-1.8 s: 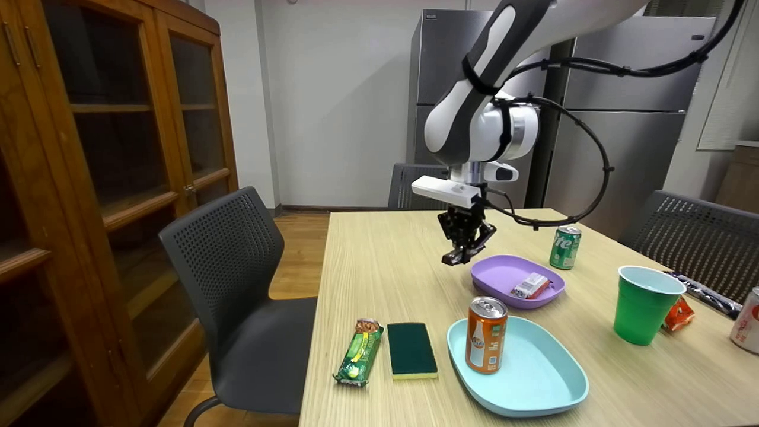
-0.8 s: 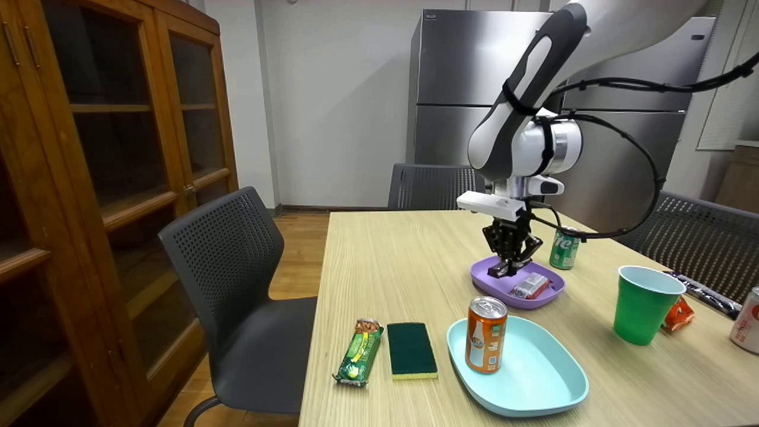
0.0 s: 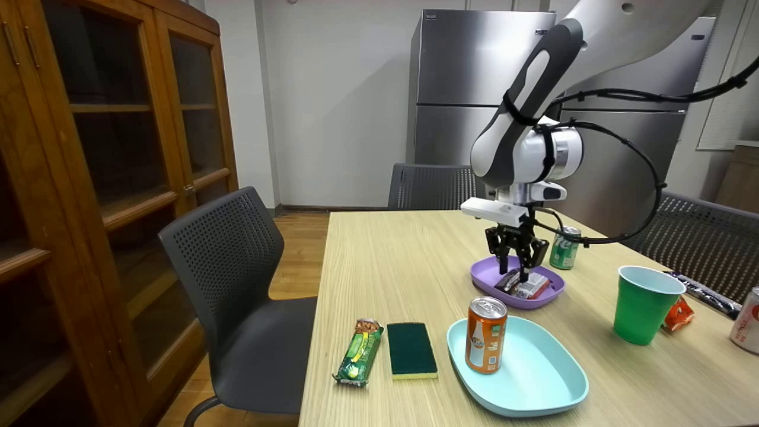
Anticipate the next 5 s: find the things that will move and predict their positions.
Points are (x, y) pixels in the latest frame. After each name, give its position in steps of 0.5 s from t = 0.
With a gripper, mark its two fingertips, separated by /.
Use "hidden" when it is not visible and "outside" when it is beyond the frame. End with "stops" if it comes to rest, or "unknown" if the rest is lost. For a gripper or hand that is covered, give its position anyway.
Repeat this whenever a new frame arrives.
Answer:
gripper: (523, 281)/(505, 274) (528, 255)/(493, 243) (531, 243)/(495, 231) (531, 244)/(495, 232) (533, 245)/(502, 232) (553, 239)/(526, 225) (563, 237)/(539, 223) (568, 237)/(545, 224) (572, 238)/(550, 226) (577, 239)/(555, 227) (578, 240)/(556, 228)

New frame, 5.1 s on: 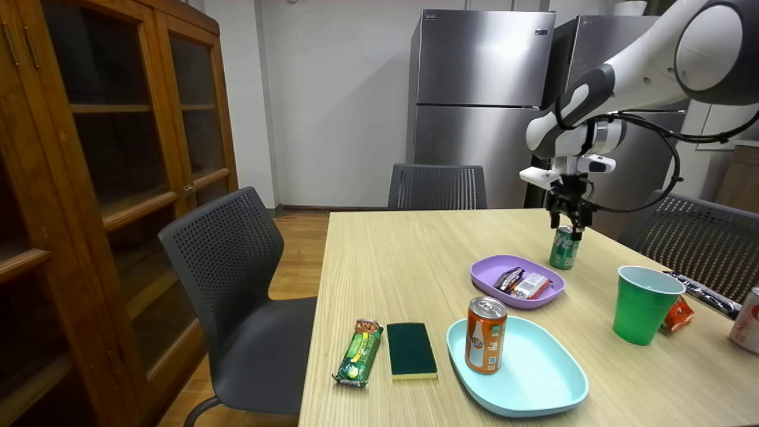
green Sprite can: (565, 248) (562, 246) (561, 244) (560, 235) (556, 217) (550, 213) (544, 223) (542, 235) (544, 248) (542, 261) (538, 275)
gripper: (577, 240)/(555, 229) (573, 244)/(557, 235) (572, 243)/(558, 235) (571, 236)/(556, 228) (569, 214)/(554, 206) (559, 206)/(543, 198) (551, 216)/(534, 206) (558, 236)/(535, 226) (561, 245)/(534, 235) (562, 257)/(531, 246) (558, 271)/(526, 260)

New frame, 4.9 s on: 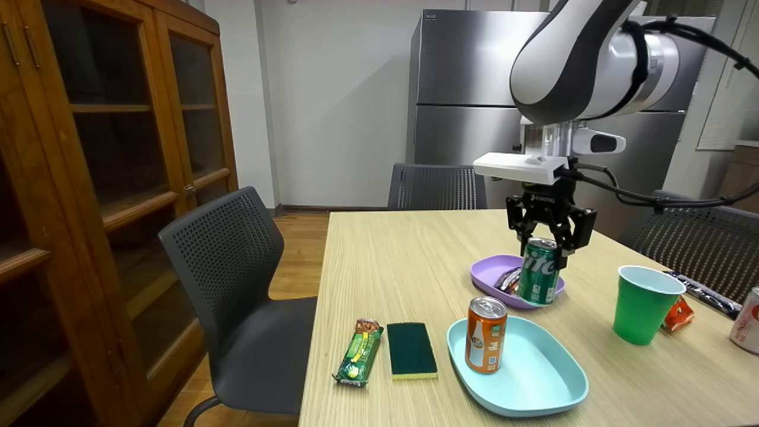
green Sprite can: (540, 272) (536, 285) (530, 298) (522, 308) (518, 314) (519, 318) stops
gripper: (559, 268)/(527, 256) (557, 282)/(525, 270) (547, 295)/(517, 280) (540, 308)/(509, 293) (536, 312)/(506, 297) (537, 315)/(503, 297) (549, 296)/(500, 277) (539, 272)/(487, 257) (511, 268)/(455, 257) (481, 273)/(424, 265) (472, 280)/(415, 272)

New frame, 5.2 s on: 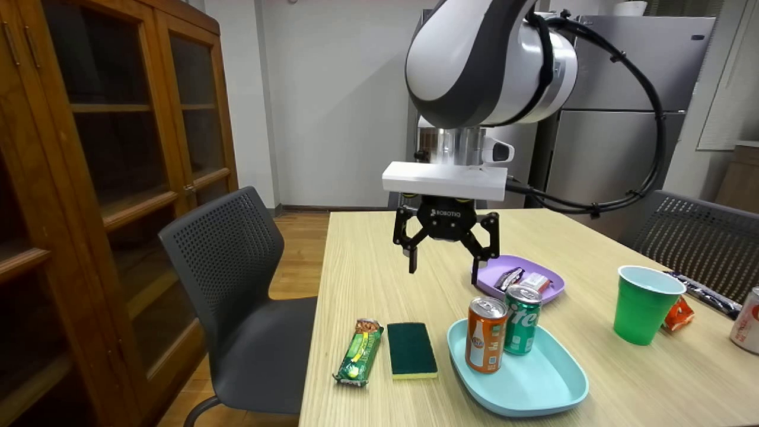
gripper: (471, 280)/(414, 272) (471, 280)/(414, 272) (471, 280)/(414, 272) (467, 280)/(410, 272) (429, 289)/(372, 283) (408, 309)/(353, 303) (398, 329)/(345, 324) (390, 337)/(337, 333) (385, 344)/(333, 339) (387, 348)/(336, 344) (380, 351)/(340, 347)

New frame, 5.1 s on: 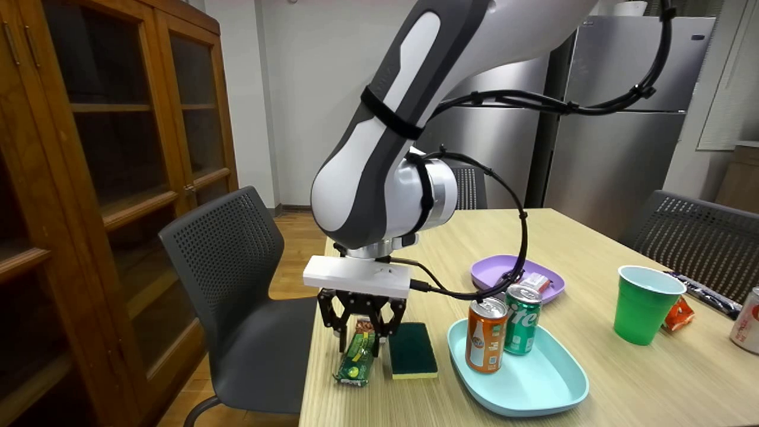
green wrapped snack bar: (359, 352) (355, 349) (356, 310) (386, 269) (432, 251) (475, 247) (504, 242) (510, 242) (508, 244) (500, 249) (497, 251)
gripper: (376, 352)/(343, 349) (369, 351)/(348, 349) (369, 311)/(348, 309) (398, 271)/(378, 268) (442, 254)/(423, 251) (487, 249)/(469, 246) (518, 245)/(500, 241) (524, 243)/(506, 239) (519, 248)/(503, 244) (512, 253)/(497, 249) (508, 256)/(493, 252)

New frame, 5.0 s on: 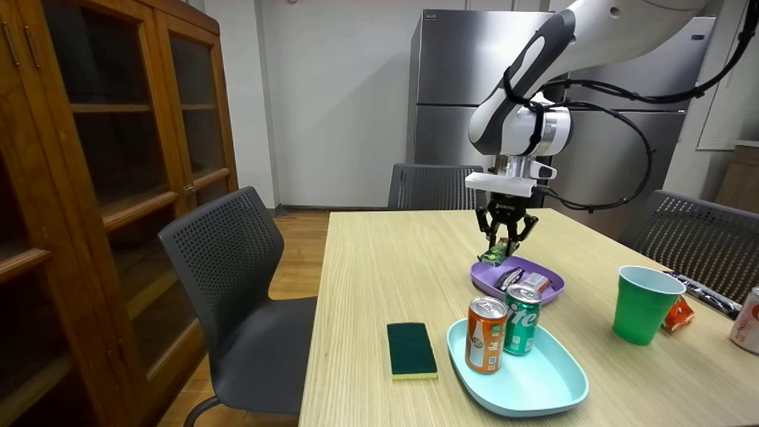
green wrapped snack bar: (497, 251) (495, 256) (495, 263) (497, 270) stops
gripper: (508, 256)/(493, 252) (506, 260)/(491, 256) (505, 263)/(491, 259) (514, 257)/(482, 249) (530, 232)/(492, 223) (573, 225)/(528, 216) (643, 225)/(586, 216) (662, 228)/(602, 218) (663, 229)/(603, 218) (699, 233)/(635, 221) (745, 243)/(675, 226)

